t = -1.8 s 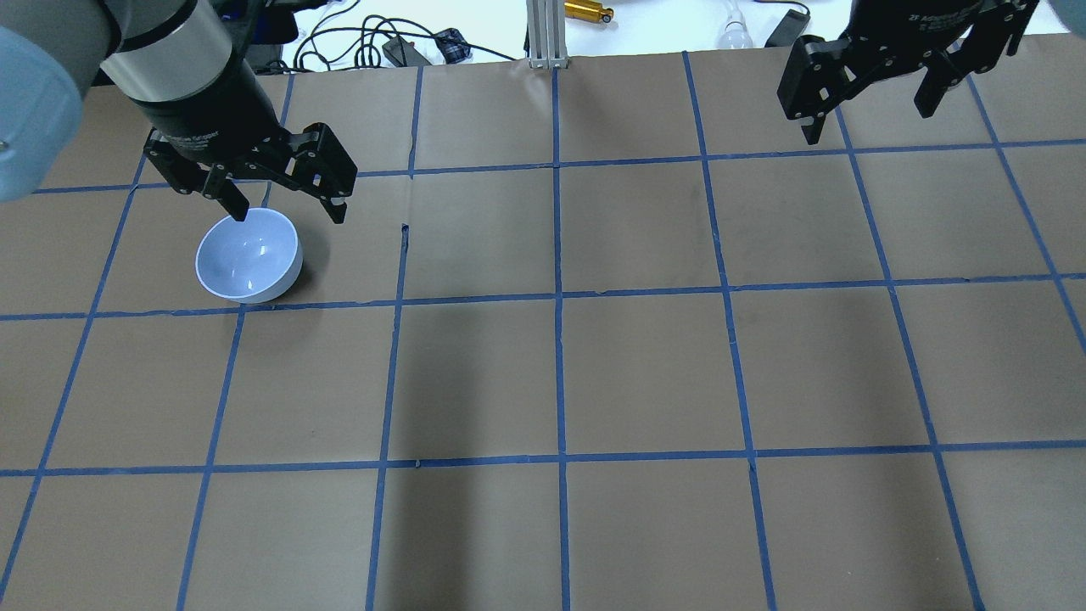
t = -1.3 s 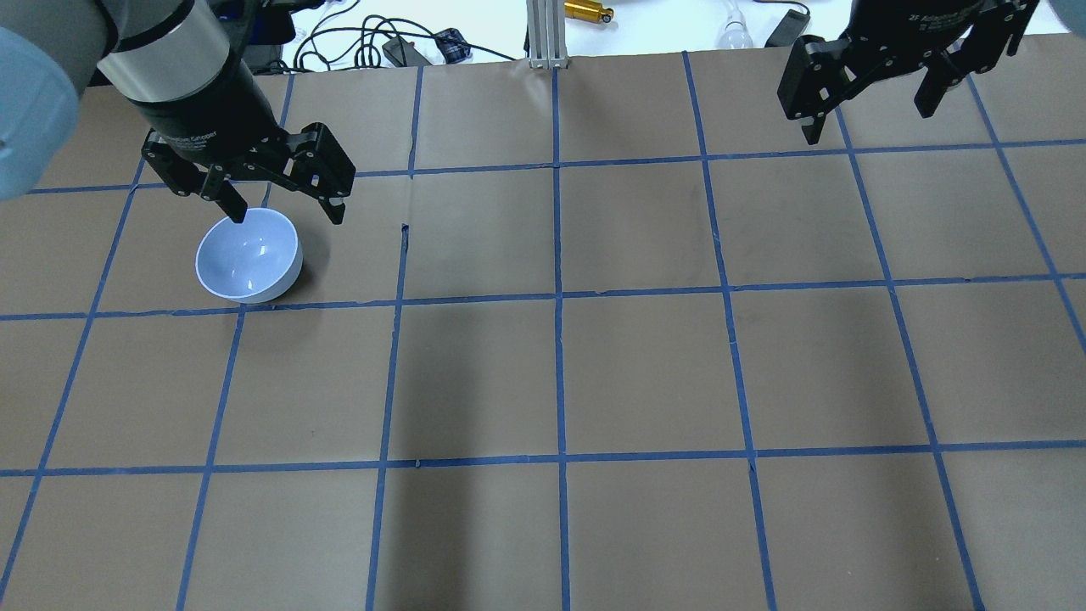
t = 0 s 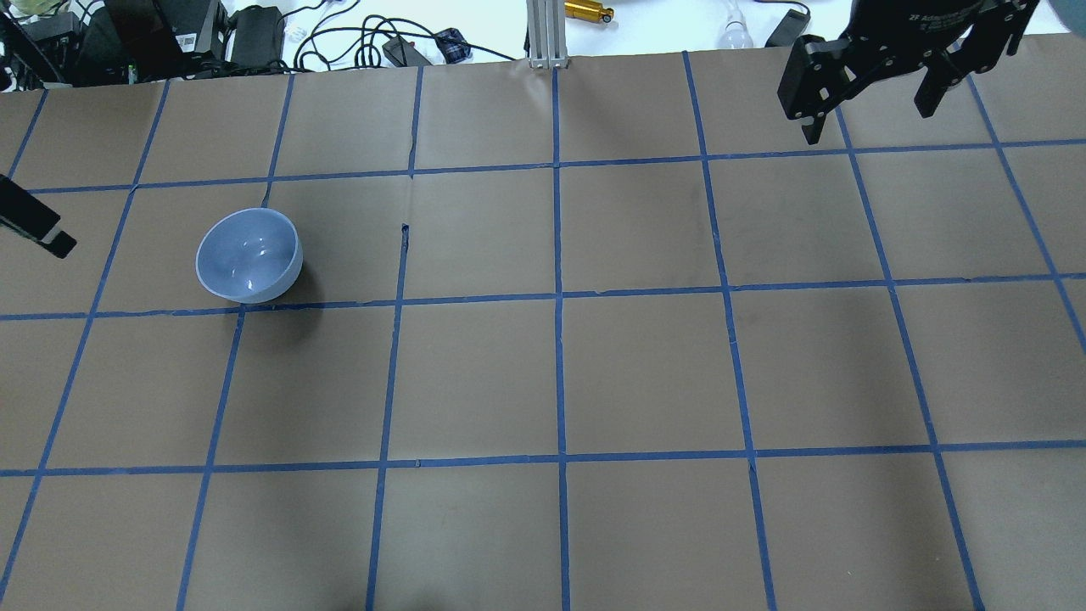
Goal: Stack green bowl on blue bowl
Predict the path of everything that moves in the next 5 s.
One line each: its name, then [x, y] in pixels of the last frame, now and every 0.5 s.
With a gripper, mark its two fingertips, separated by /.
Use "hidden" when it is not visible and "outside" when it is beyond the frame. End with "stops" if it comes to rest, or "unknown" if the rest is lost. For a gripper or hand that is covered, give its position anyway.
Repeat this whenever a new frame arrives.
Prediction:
robot's left gripper: [2, 229]/[66, 251] outside outside outside outside outside outside outside outside outside outside

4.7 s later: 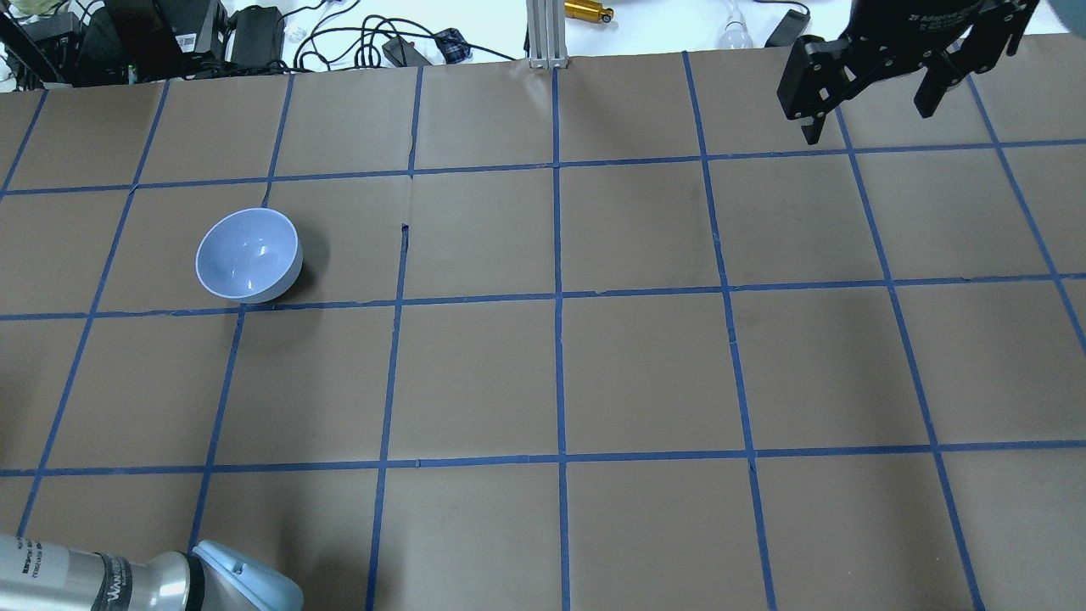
green bowl: hidden hidden hidden hidden hidden hidden [13, 201] [97, 142] [174, 165] [223, 189] [226, 215]
robot's left gripper: outside outside outside outside outside outside outside [96, 195]/[96, 199] [203, 202]/[202, 205] [233, 244]/[232, 247] [228, 264]/[227, 267]

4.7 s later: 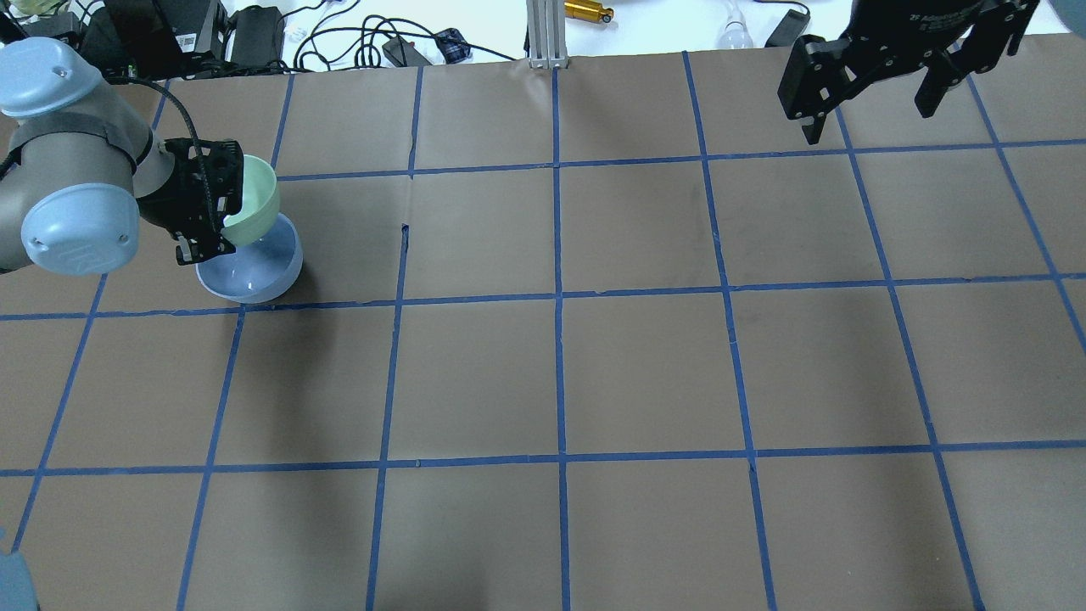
green bowl: [224, 200] [229, 226] [239, 248] stops
robot's left gripper: [229, 251]/[229, 255] [232, 273]/[231, 276] [232, 274]/[233, 285] [217, 247]/[226, 299] [232, 245]/[279, 283] [269, 243]/[340, 260] [257, 231]/[341, 228] [235, 226]/[323, 224] [236, 213]/[325, 212] stops

